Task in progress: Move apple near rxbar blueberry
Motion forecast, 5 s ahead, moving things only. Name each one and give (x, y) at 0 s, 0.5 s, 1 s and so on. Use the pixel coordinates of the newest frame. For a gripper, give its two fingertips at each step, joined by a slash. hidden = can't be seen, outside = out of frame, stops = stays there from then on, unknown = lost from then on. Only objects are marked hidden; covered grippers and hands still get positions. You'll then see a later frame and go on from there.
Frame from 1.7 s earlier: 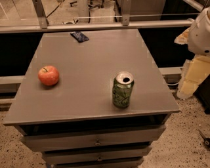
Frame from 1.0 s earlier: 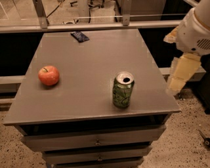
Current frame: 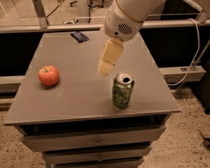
red apple: (49, 76) (49, 76) (49, 76) (49, 76) (49, 76) (49, 76) (49, 76) (50, 74) (59, 64) (68, 58) (79, 57)
robot gripper: (101, 76)/(100, 30) (96, 79)/(96, 33) (79, 83)/(83, 40) (57, 88)/(64, 49) (48, 89)/(56, 56) (45, 88)/(52, 61) (43, 87)/(48, 67) (45, 84)/(50, 65) (54, 74)/(59, 55) (63, 68)/(68, 49) (74, 67)/(80, 49)

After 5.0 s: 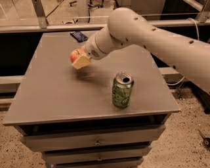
red apple: (79, 57) (94, 47) (99, 39) (100, 32) (97, 32) (94, 34) (93, 35) (93, 36) stops
robot gripper: (74, 67)/(80, 49) (89, 56)/(95, 40) (95, 48)/(100, 33) (95, 41)/(100, 26) (93, 40)/(97, 26) (89, 42)/(94, 28) (88, 43)/(94, 29) (88, 43)/(94, 30) (88, 43)/(94, 30) (87, 46)/(93, 29) (86, 49)/(93, 27)

